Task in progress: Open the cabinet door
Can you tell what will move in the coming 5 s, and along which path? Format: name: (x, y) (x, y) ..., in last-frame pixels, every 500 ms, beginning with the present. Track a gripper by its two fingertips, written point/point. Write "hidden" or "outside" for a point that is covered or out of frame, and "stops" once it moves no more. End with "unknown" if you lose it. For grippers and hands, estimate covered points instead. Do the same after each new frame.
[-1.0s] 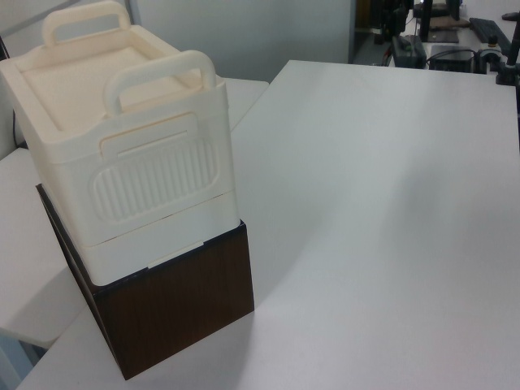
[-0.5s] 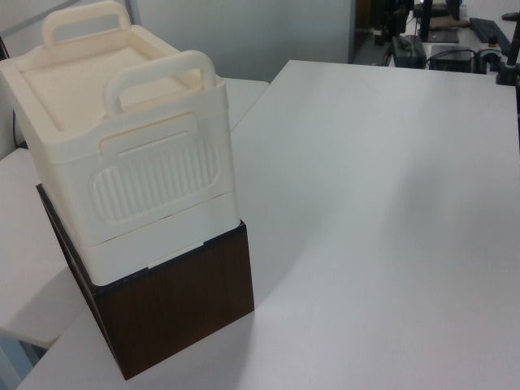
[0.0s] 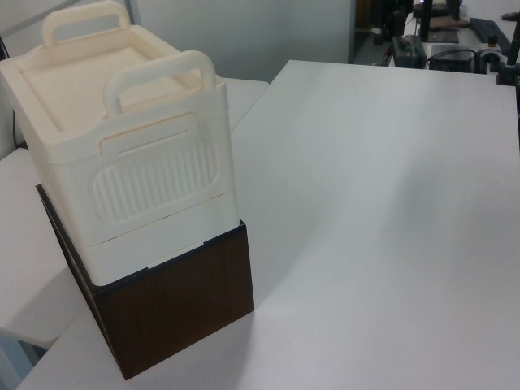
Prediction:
cream cabinet door: hidden hidden hidden hidden hidden hidden hidden hidden hidden (199, 122) (222, 109)
gripper: (398, 36)/(378, 46) (393, 37)/(378, 46) (354, 51)/(346, 58) (289, 83)/(291, 95) (258, 120)/(269, 139) (237, 146)/(246, 164) (219, 131)/(226, 148) (220, 143)/(224, 151) (221, 146)/(223, 152) (232, 143)/(233, 149) (285, 120)/(286, 124)

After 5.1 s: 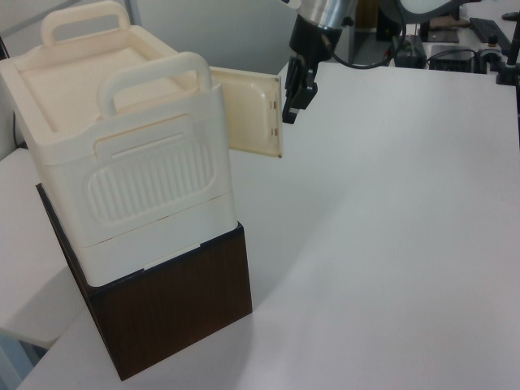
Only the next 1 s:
cream cabinet door: (225, 108) (227, 95) (225, 87)
gripper: (287, 118)/(288, 122) (328, 69)/(326, 85) (392, 26)/(379, 41)

